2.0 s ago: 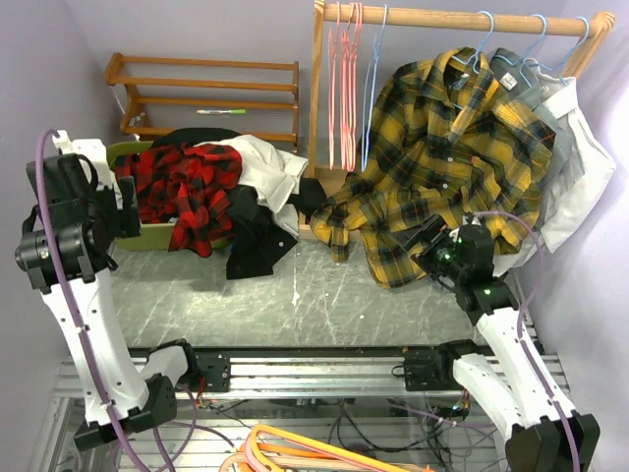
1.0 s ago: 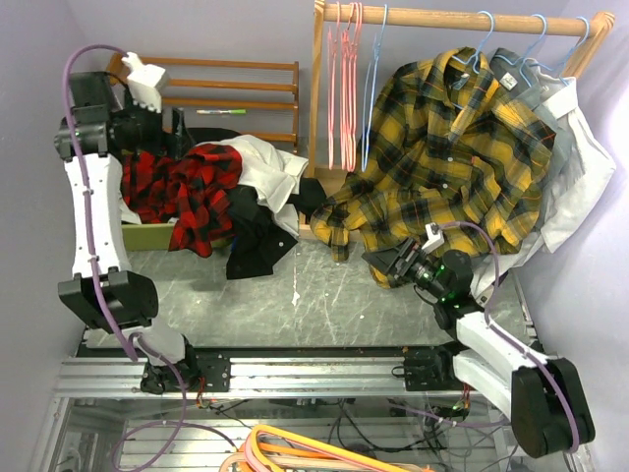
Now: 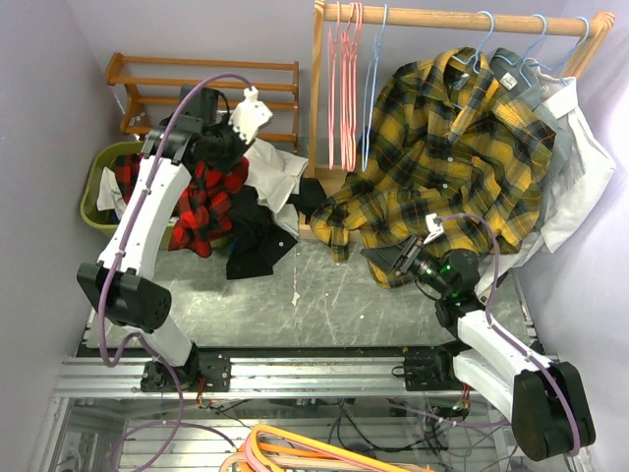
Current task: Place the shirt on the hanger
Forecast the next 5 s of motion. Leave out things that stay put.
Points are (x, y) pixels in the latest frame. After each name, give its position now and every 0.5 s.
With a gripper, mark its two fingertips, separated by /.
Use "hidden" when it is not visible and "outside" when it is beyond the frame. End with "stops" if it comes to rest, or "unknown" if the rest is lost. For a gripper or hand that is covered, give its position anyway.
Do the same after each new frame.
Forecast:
red plaid shirt: (187, 195) (199, 161) (229, 221) (220, 233) (233, 238) (290, 230) (353, 236) (306, 288) (309, 264) (312, 272) (312, 274)
robot's left gripper: (243, 159)/(243, 159) (211, 79)/(211, 79) (234, 133)/(234, 133) (222, 154)/(222, 154) (230, 149)/(230, 149) (264, 144)/(264, 144) (211, 84)/(211, 84) (235, 147)/(235, 147) (260, 129)/(260, 129) (257, 144)/(257, 144) (228, 138)/(259, 155)
robot's right gripper: (362, 250)/(372, 249) (338, 256)/(349, 236) (264, 248)/(286, 215) (232, 238)/(243, 210) (267, 258)/(267, 257) (359, 218)/(359, 218) (391, 181)/(392, 180) (328, 245)/(328, 245) (384, 207)/(384, 207) (351, 206)/(376, 190) (290, 308)/(307, 279)

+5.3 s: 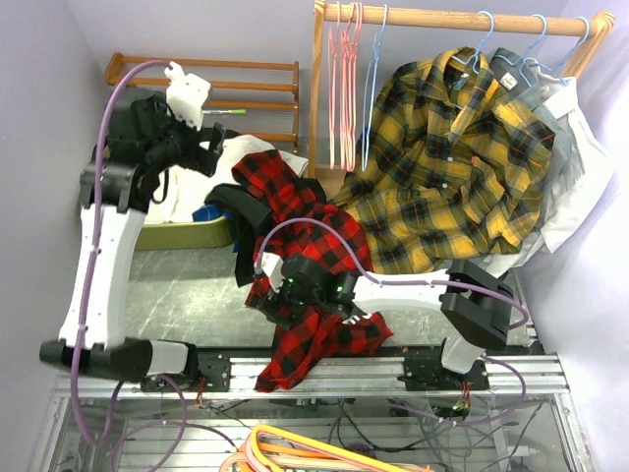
red plaid shirt: (312, 275) (312, 275) (312, 275) (312, 275) (312, 275) (312, 275) (312, 275) (312, 275) (312, 277) (315, 282) (318, 287)
robot's left gripper: (187, 131)/(223, 150) (208, 173)/(234, 197) (222, 205)/(234, 235) (219, 201)/(227, 229) (169, 194)/(195, 207) (189, 209)/(210, 224) (202, 215)/(219, 231) (205, 220)/(221, 236) (206, 222)/(222, 238) (228, 214)/(233, 241) (267, 228)/(260, 256)
robot's right gripper: (267, 318)/(281, 289) (265, 313)/(273, 297) (270, 296)/(271, 296) (265, 309)/(276, 285) (257, 305)/(268, 284) (267, 299)/(267, 298) (265, 296)/(273, 279) (259, 310)/(274, 284) (266, 301)/(266, 300) (310, 269)/(310, 268) (306, 285)/(306, 284)

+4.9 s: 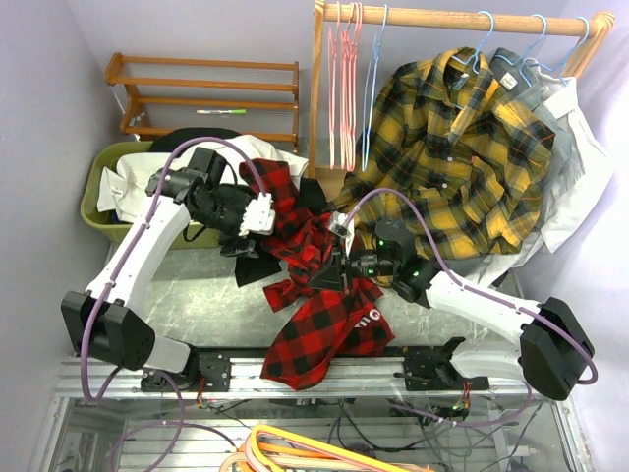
red plaid shirt: (318, 287) (319, 291) (316, 297) (293, 271) (281, 253) (274, 225) (271, 227) (269, 236) (268, 238) (264, 236) (261, 236)
robot's left gripper: (266, 228)/(259, 256) (280, 244)/(271, 266) (288, 253)/(288, 253) (263, 155)/(263, 155) (253, 154)/(253, 154) (224, 134)/(224, 134) (220, 138)/(220, 138) (218, 144)/(218, 144) (216, 148)/(216, 148) (216, 149)/(216, 149) (192, 148)/(192, 148)
robot's right gripper: (306, 284)/(306, 283) (307, 288)/(307, 287) (309, 296)/(308, 283) (290, 316)/(302, 283) (297, 279)/(314, 268) (385, 214)/(386, 214) (296, 289)/(325, 255) (257, 294)/(280, 261) (238, 285)/(257, 255) (258, 261)/(259, 260) (298, 234)/(299, 232)

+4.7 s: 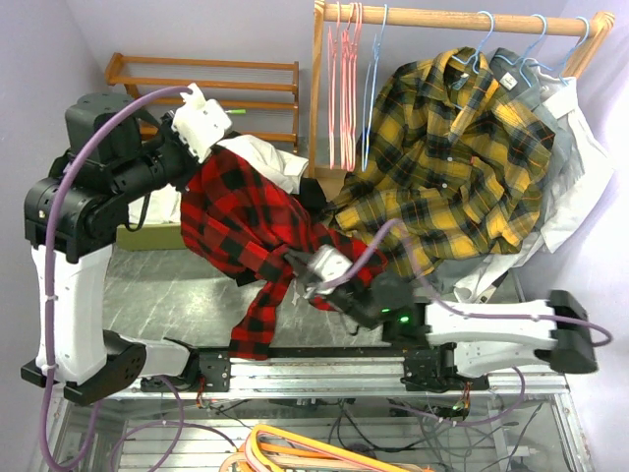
red plaid shirt: (261, 234) (261, 238) (258, 280) (261, 285) stops
blue wire hanger: (372, 90) (372, 90) (372, 90) (372, 90) (372, 90) (372, 90) (373, 90) (380, 87) (391, 82) (417, 90) (415, 191)
robot's left gripper: (210, 149)/(210, 149) (158, 124)/(158, 124) (216, 189)/(216, 189) (222, 186)/(240, 208) (202, 157)/(233, 183) (202, 190)/(234, 210) (231, 218)/(262, 236) (255, 233)/(281, 256) (260, 234)/(284, 256) (278, 235)/(278, 235) (281, 209)/(281, 209)
robot's right gripper: (279, 250)/(280, 249) (298, 228)/(298, 226) (330, 214)/(331, 214) (333, 236)/(340, 233) (361, 206)/(389, 203) (375, 135)/(407, 134) (362, 121)/(390, 124) (376, 120)/(378, 120) (386, 110)/(387, 110) (416, 131)/(417, 131) (408, 230)/(409, 230)

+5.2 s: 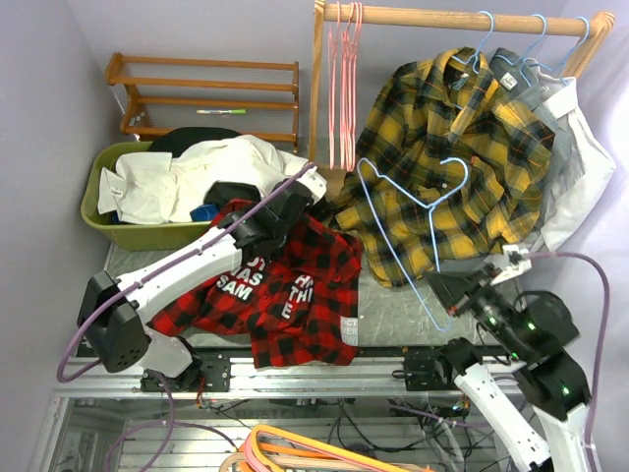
blue wire hanger: (414, 227) (388, 262) (376, 257) (375, 242) (359, 241) (342, 243) (333, 237) (324, 234) (311, 235) (303, 233) (300, 233)
robot's left gripper: (276, 208)/(276, 208) (277, 194)/(277, 194) (286, 196)/(286, 196) (298, 196)/(298, 196) (297, 191)/(297, 191) (305, 194)/(305, 194) (302, 201)/(302, 201) (296, 207)/(296, 207) (304, 217)/(304, 217) (255, 186)/(276, 212) (288, 217)/(281, 247)
robot's right gripper: (424, 270)/(425, 270) (410, 302)/(410, 302) (398, 296)/(398, 296) (395, 276)/(395, 276) (389, 267)/(389, 267) (369, 271)/(369, 271) (354, 262)/(354, 262) (350, 261)/(350, 261) (328, 252)/(328, 251) (322, 251)/(323, 251) (317, 254)/(318, 253)

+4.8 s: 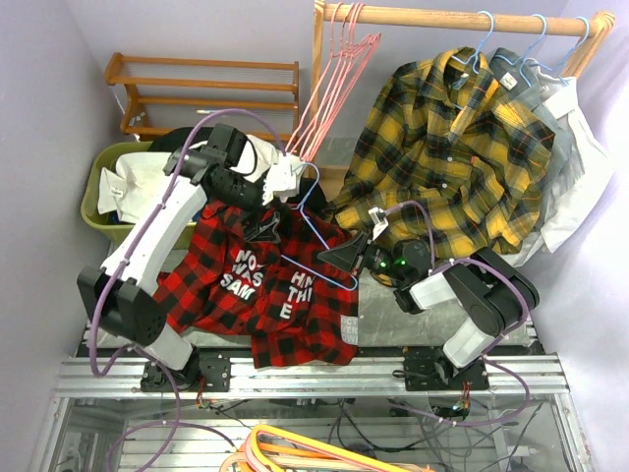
blue wire hanger: (301, 232) (299, 233) (299, 233) (300, 232) (300, 232) (300, 228) (300, 221) (300, 214) (302, 218) (301, 221) (290, 222)
robot's left gripper: (282, 209)/(281, 241) (283, 206)/(275, 239) (283, 179)/(279, 206) (290, 198)/(285, 219) (292, 218)/(291, 224) (288, 214)/(288, 215) (287, 214)/(287, 214) (291, 203)/(291, 204) (293, 207)/(293, 208) (292, 212)/(292, 213) (278, 212)/(278, 213)
robot's right gripper: (318, 254)/(318, 254) (316, 257)/(316, 257) (316, 256)/(316, 255) (317, 255)/(317, 255) (318, 253)/(318, 252) (322, 255)/(332, 238) (348, 279)/(359, 262) (344, 281)/(356, 269) (338, 270)/(346, 263) (336, 266)/(336, 266) (366, 245)/(366, 245)

